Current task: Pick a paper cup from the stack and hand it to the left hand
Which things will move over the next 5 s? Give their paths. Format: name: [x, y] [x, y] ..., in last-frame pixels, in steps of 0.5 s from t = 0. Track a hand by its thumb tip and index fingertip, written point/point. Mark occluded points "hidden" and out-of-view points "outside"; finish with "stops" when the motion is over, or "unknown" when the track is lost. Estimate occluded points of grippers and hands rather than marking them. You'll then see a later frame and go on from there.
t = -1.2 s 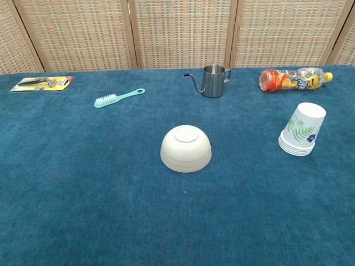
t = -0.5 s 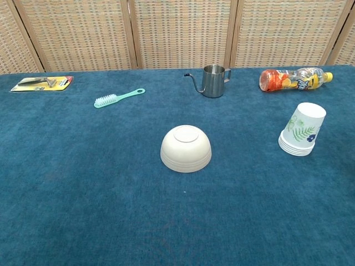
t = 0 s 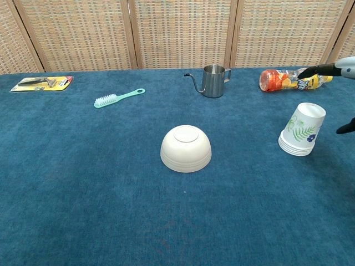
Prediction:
floral paper cup: [303, 127] [303, 127] [304, 128] [295, 115] [254, 79] [213, 65] [192, 62] [191, 62] [193, 62] [194, 64] [196, 64]
stack of floral paper cups: [301, 131] [301, 131] [302, 132] [292, 119] [249, 84] [206, 68] [186, 65] [184, 64] [186, 64] [188, 66] [189, 66]
left robot hand: outside outside outside outside outside [74, 55]/[83, 13] [130, 50]/[135, 26] [146, 55]/[150, 37] [150, 62]/[154, 47] [159, 61]/[159, 52] [162, 59]/[163, 51]
right robot hand: [337, 132]/[298, 77] [325, 138]/[293, 99] [313, 137]/[293, 111] [300, 123]/[288, 100] [260, 84]/[255, 62] [216, 61]/[222, 47] [193, 55]/[203, 45] [191, 54]/[202, 45] [193, 53]/[204, 45] [195, 55]/[205, 47] [196, 55]/[207, 47]

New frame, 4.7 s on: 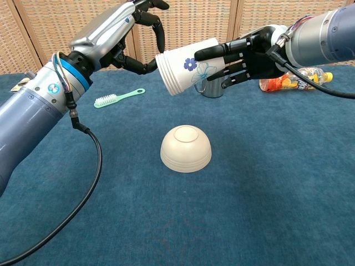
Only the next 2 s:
floral paper cup: [195, 65] [197, 63] [213, 59] [238, 70] [255, 91]
stack of floral paper cups: [188, 67] [190, 65] [160, 63] [109, 74] [75, 94]
left robot hand: [160, 60]/[161, 52] [162, 58]/[163, 50] [135, 54]/[136, 45] [88, 63]/[90, 54] [57, 81]/[59, 75]
right robot hand: [195, 56]/[206, 48] [197, 54]/[208, 46] [214, 51]/[225, 44] [239, 66]/[247, 55] [256, 91]/[261, 75]

